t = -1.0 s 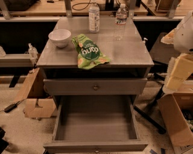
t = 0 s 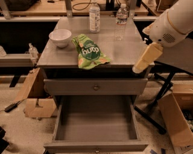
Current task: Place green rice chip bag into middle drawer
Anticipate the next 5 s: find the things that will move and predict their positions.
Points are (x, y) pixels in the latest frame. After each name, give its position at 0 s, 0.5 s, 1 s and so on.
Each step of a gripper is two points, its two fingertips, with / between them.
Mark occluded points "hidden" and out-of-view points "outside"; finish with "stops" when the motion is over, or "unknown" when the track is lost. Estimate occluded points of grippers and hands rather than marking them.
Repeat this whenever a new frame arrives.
green rice chip bag: (89, 52) (89, 52) (89, 52) (89, 52) (89, 52) (87, 53) (85, 53) (85, 53) (89, 52) (102, 54) (117, 68)
robot gripper: (136, 70)/(144, 31) (120, 62)/(131, 29) (104, 54)/(119, 27) (90, 49)/(107, 27) (83, 51)/(98, 32) (77, 56)/(89, 40) (75, 57)/(82, 48) (76, 56)/(79, 53) (80, 54)/(82, 51) (92, 53)/(94, 50) (106, 66)/(108, 63)

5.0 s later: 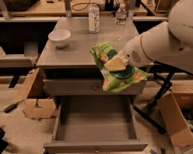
green rice chip bag: (117, 68) (120, 83) (119, 85) (107, 101) (98, 114) (96, 118) (95, 120) (95, 121) (95, 122) (96, 124) (97, 127)
robot gripper: (106, 66)/(108, 63) (110, 81)/(112, 77) (109, 83)/(111, 80) (98, 99)/(100, 96) (90, 112)/(92, 109) (89, 116)/(90, 113) (89, 118)/(90, 116) (89, 120)/(91, 117) (89, 120)/(90, 118) (88, 122)/(92, 115) (84, 125)/(96, 111)

